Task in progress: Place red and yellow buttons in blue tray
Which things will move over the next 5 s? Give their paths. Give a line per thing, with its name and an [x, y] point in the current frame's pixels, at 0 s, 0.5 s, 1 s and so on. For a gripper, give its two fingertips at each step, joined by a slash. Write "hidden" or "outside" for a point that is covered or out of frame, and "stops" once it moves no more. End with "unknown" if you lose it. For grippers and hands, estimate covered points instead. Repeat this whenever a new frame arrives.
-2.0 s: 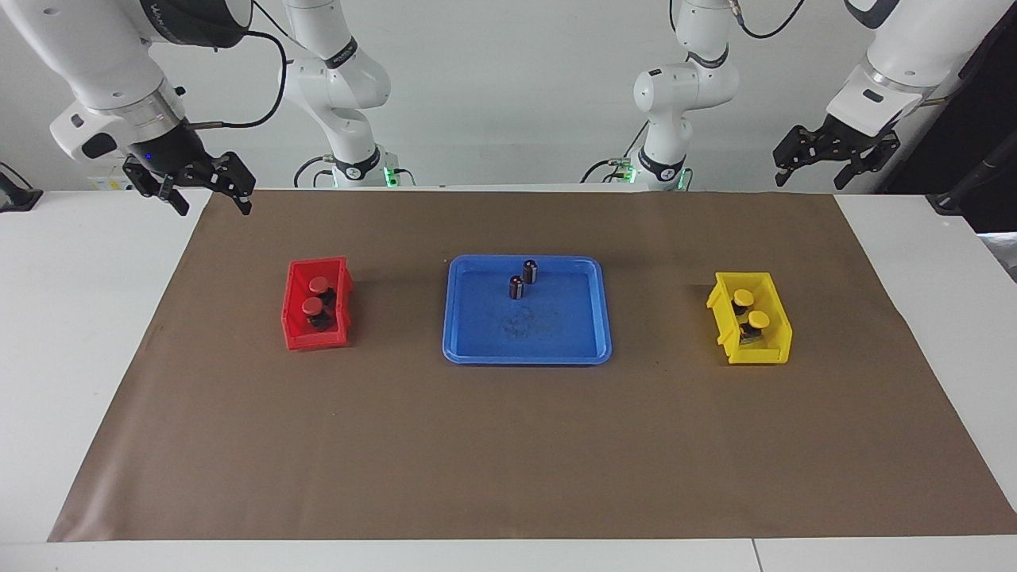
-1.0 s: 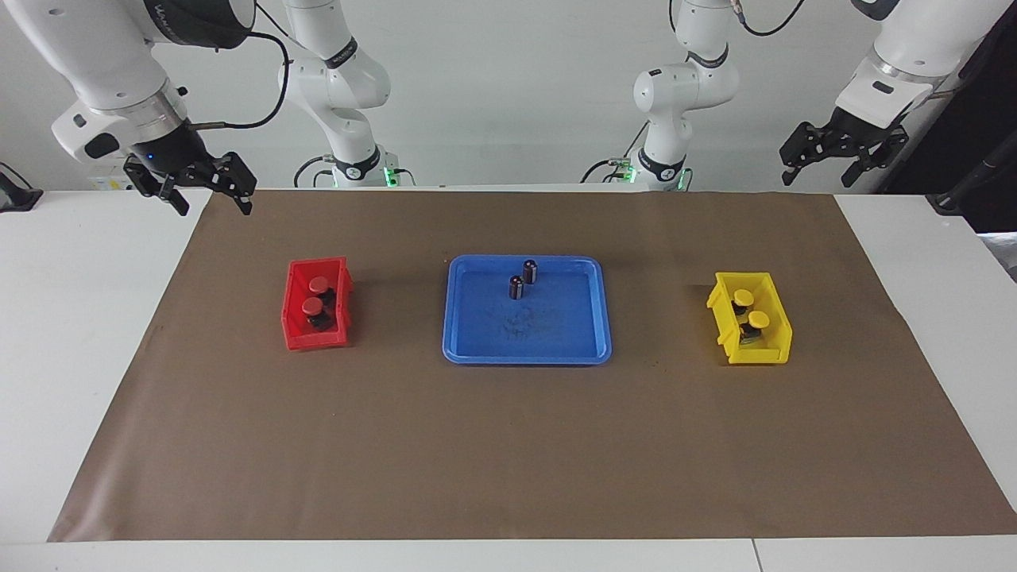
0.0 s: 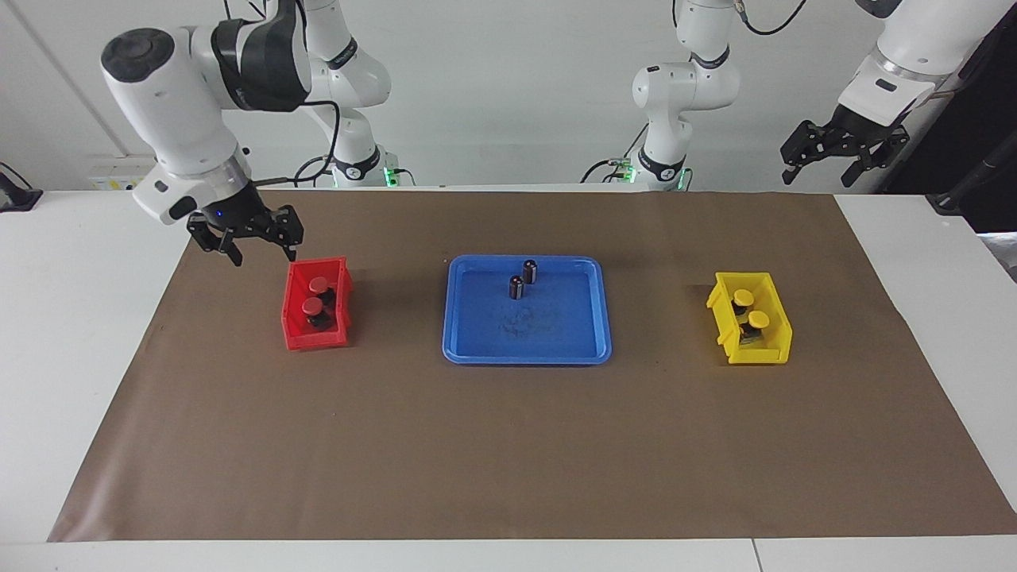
red push button: [316, 313] [316, 313] [316, 313] [316, 313] [316, 313] [316, 313] [316, 313] [316, 313] [316, 309] [359, 302] [459, 306]
robot's left gripper: [790, 180]/[846, 182] [789, 180]/[845, 182] [797, 181]/[850, 182] [805, 181]/[858, 181] [798, 191]/[851, 192] [796, 190]/[849, 191] [797, 191]/[850, 192] [797, 196]/[850, 196] [791, 229]/[843, 229] [747, 313]/[787, 314] [754, 319]/[786, 321]
robot's right gripper: [240, 261]/[290, 257] [275, 304]/[314, 300] [288, 316]/[323, 313] [294, 317]/[325, 315] [297, 316]/[327, 313] [298, 315]/[328, 312] [300, 315]/[329, 312] [303, 314]/[327, 311] [296, 310]/[316, 307] [319, 298]/[343, 294] [465, 303]/[487, 302]

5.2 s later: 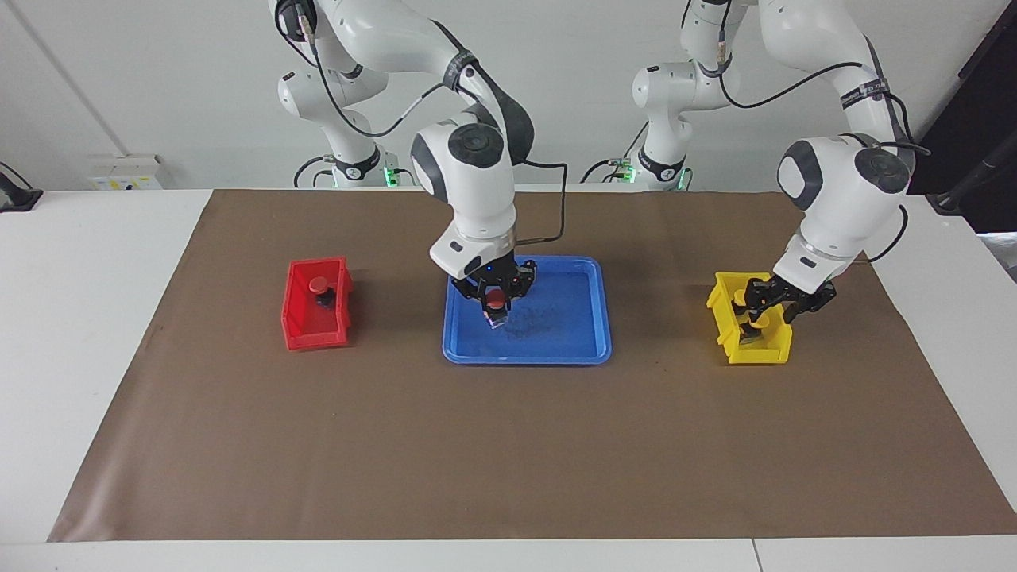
red push button: [496, 308] [513, 321] stops
yellow push button: [755, 326] [755, 326] [755, 326] [755, 326] [759, 321] [750, 299] [669, 309] [576, 324] [555, 327] stops
robot's left gripper: [755, 319]/[786, 320] [755, 319]/[784, 319] [751, 319]/[779, 319] [747, 327]/[772, 327] [752, 327]/[772, 327] [775, 289]/[797, 286] [632, 310]/[652, 307] [559, 330]/[578, 325] [543, 329]/[561, 324] [541, 329]/[564, 323] [542, 327]/[573, 318]
robot's right gripper: [486, 308]/[507, 307] [505, 321]/[524, 321] [504, 321]/[525, 321] [473, 320]/[520, 322] [321, 282]/[371, 281] [280, 283]/[322, 279] [290, 287]/[326, 284] [297, 291]/[331, 288] [300, 290]/[334, 286] [304, 290]/[332, 287] [306, 292]/[326, 289]

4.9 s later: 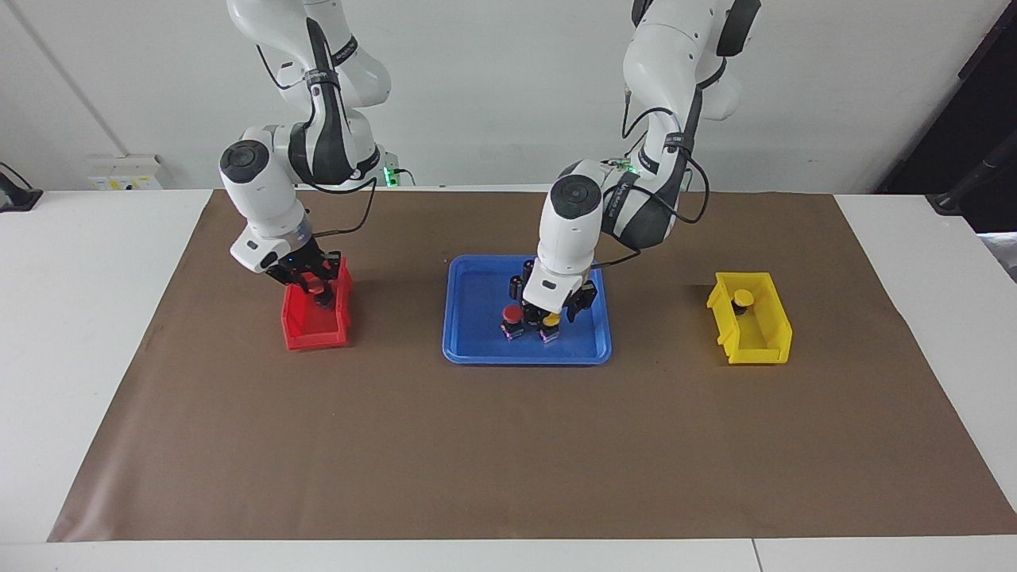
red push button: [321, 291] [369, 299] [418, 308] [466, 316] [471, 327] stops
robot's left gripper: [539, 328]/[569, 321] [626, 319]/[673, 310] [755, 313]/[804, 313] [764, 312]/[799, 311] [758, 307]/[786, 307] [745, 303]/[771, 303] [744, 301]/[764, 301] stops
robot's right gripper: [308, 291]/[328, 288] [291, 281]/[313, 278] [363, 290]/[386, 288] [453, 312]/[474, 310] [460, 325]/[480, 322] [458, 327]/[482, 324] [375, 312]/[427, 312] [236, 228]/[293, 233] [165, 210]/[225, 211] stops

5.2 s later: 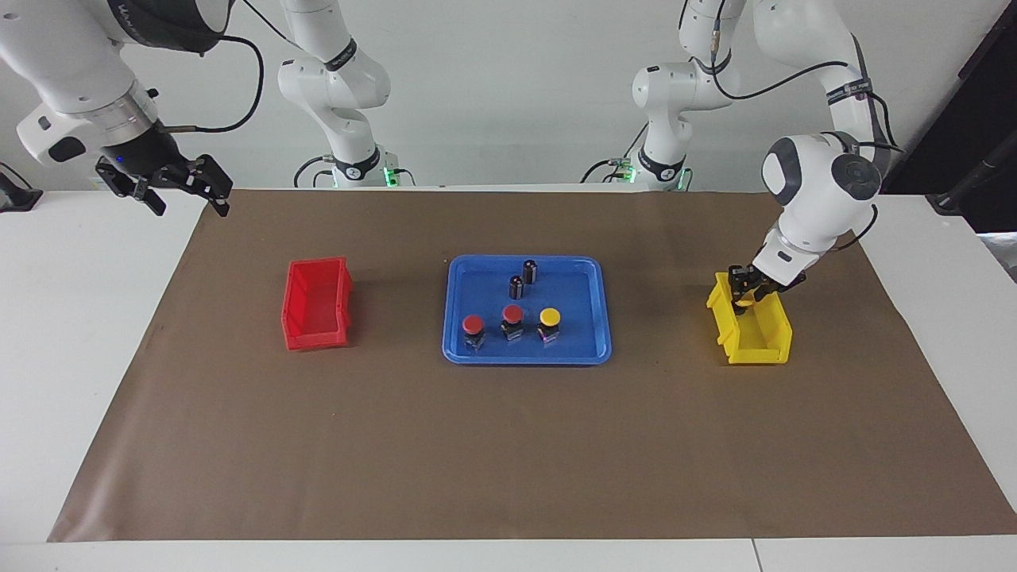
yellow push button: [740, 304] [740, 304] [740, 304] [740, 304] [740, 304] [730, 302] [687, 297] [643, 292] [598, 304] [586, 317] [580, 321]
robot's left gripper: [737, 299]/[758, 299] [735, 301]/[756, 301] [736, 301]/[756, 300] [734, 301]/[760, 300] [733, 301]/[759, 301] [736, 304]/[754, 303] [759, 280]/[779, 279] [663, 281]/[683, 278] [591, 301]/[609, 297] [576, 315]/[594, 311] [568, 319]/[603, 311]

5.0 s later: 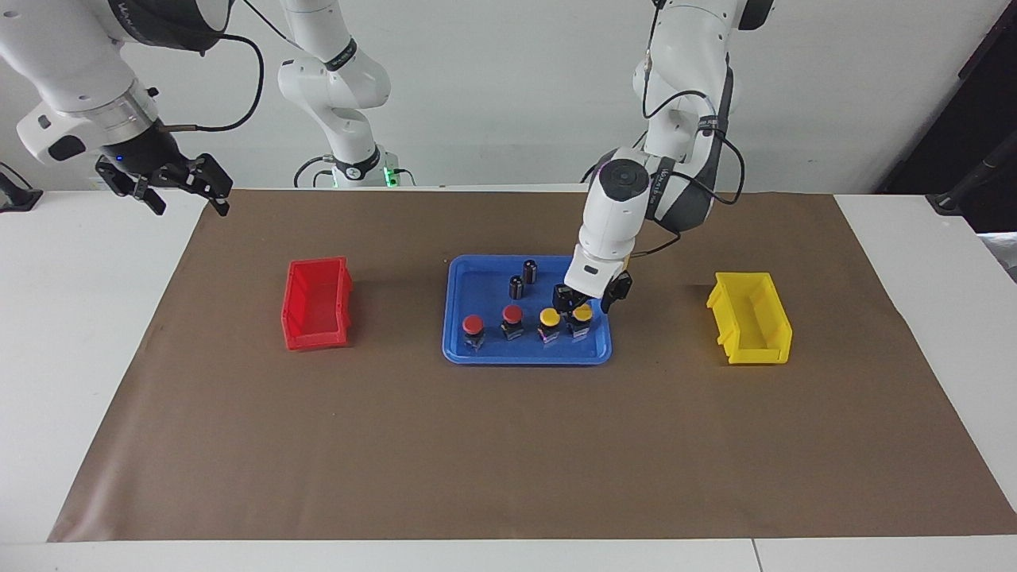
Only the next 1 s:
robot's left gripper: [568, 320]/[602, 312] [603, 302]/[646, 292] [755, 239]/[806, 237]

